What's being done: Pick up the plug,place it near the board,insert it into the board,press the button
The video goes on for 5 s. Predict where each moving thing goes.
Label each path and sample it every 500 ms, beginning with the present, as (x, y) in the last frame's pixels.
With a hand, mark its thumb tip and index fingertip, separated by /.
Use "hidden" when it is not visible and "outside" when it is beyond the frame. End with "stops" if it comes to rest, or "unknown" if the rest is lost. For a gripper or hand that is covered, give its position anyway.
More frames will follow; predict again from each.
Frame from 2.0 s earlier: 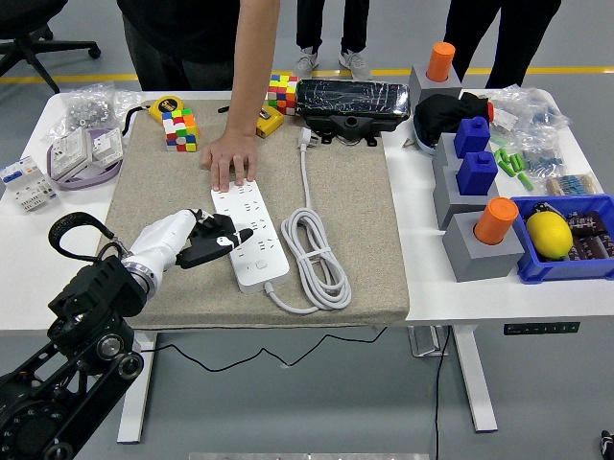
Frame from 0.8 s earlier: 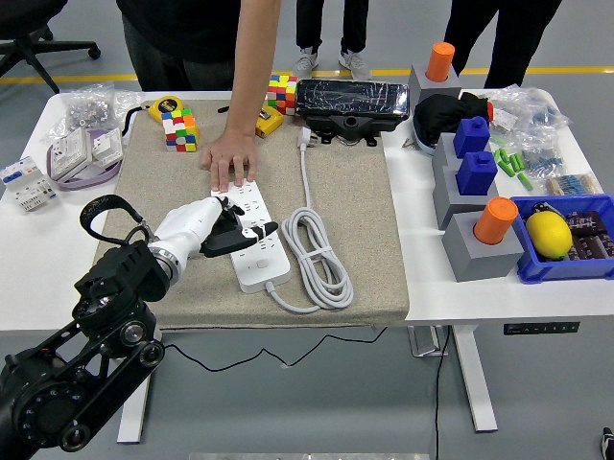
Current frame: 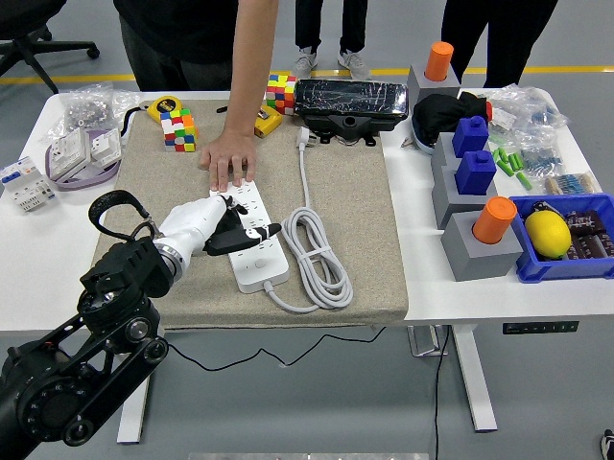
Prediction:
white and black robot hand: (279, 227)/(246, 212) (264, 175)/(225, 157) (261, 165)/(233, 100) (250, 243)/(271, 209) (245, 278)/(266, 240) (239, 300)/(261, 263) (238, 298)/(260, 262) (240, 300)/(262, 264) (241, 302)/(264, 264) (249, 283)/(272, 243) (228, 259)/(244, 219)
human hand on the left: outside outside (122, 21)/(124, 31) (128, 27)/(130, 35) (195, 147)/(202, 176) (229, 202)/(244, 236) (232, 204)/(246, 236) (231, 203)/(245, 234) (230, 205)/(244, 239) (208, 180)/(214, 211) (108, 1)/(104, 8)

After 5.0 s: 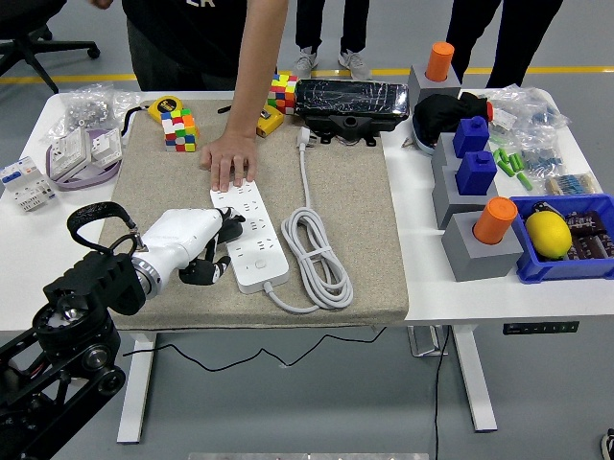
white and black robot hand: (228, 259)/(244, 219) (247, 279)/(240, 204) (246, 286)/(247, 214) (249, 279)/(271, 238) (243, 279)/(263, 254) (241, 284)/(260, 261) (243, 282)/(264, 260) (252, 262)/(272, 240) (271, 206)/(281, 171) (271, 200)/(260, 140) (269, 228)/(248, 158)

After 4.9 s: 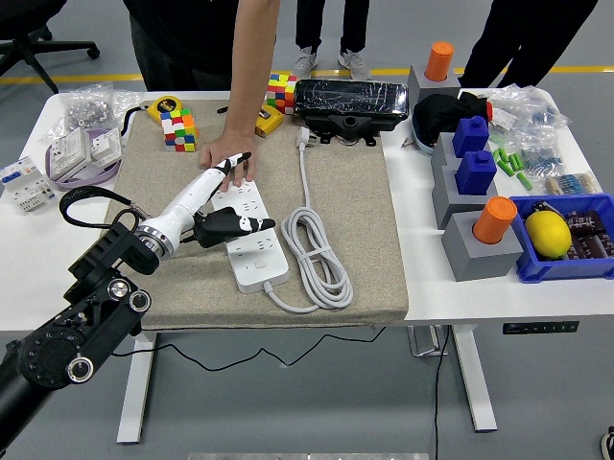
black power adapter plug: (217, 226) (217, 226) (217, 226) (217, 226) (217, 226) (216, 225) (216, 226) (217, 227) (214, 225) (209, 205) (183, 190)
white and black robot hand: (273, 223)/(249, 154) (250, 245)/(244, 172) (247, 250)/(242, 196) (242, 247)/(236, 202) (239, 245)/(233, 206) (236, 244)/(230, 206) (235, 244)/(228, 208) (235, 244)/(227, 210) (232, 243)/(225, 207) (226, 223)/(218, 187) (201, 207)/(190, 171)

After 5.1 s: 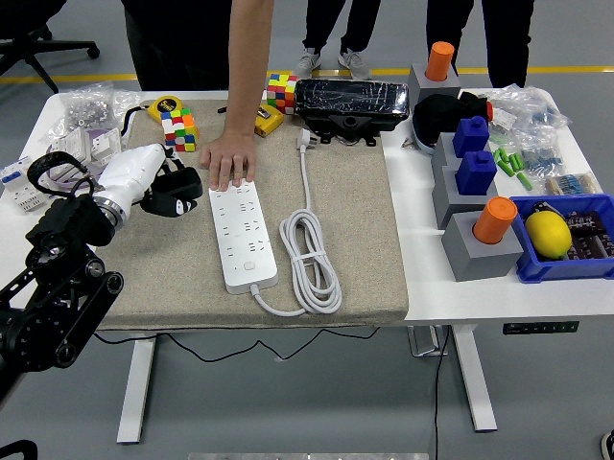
black power adapter plug: (178, 187) (152, 217) (160, 237) (161, 242) stops
white and black robot hand: (196, 204)/(183, 169) (171, 231)/(156, 199) (185, 244)/(172, 214) (194, 231)/(178, 198) (173, 143)/(165, 126) (51, 95)/(100, 88) (0, 144)/(5, 123) (0, 139)/(0, 110) (0, 136)/(0, 108) (0, 126)/(0, 84) (0, 132)/(0, 92)
human hand on the right: (203, 167)/(214, 189) (203, 166)/(213, 189) (207, 164)/(213, 188) (217, 157)/(222, 179) (236, 74)/(237, 94) (84, 26)/(75, 39) outside outside outside outside outside

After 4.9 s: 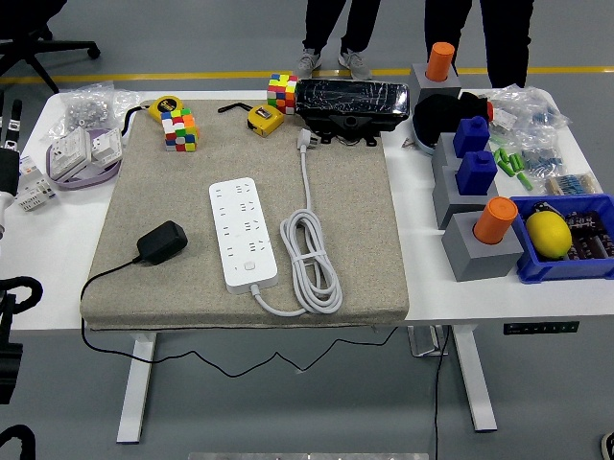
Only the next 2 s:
white and black robot hand: (0, 134)/(0, 92) (0, 125)/(0, 92) (0, 111)/(3, 86) (8, 77)/(17, 67) (35, 87)/(25, 81)

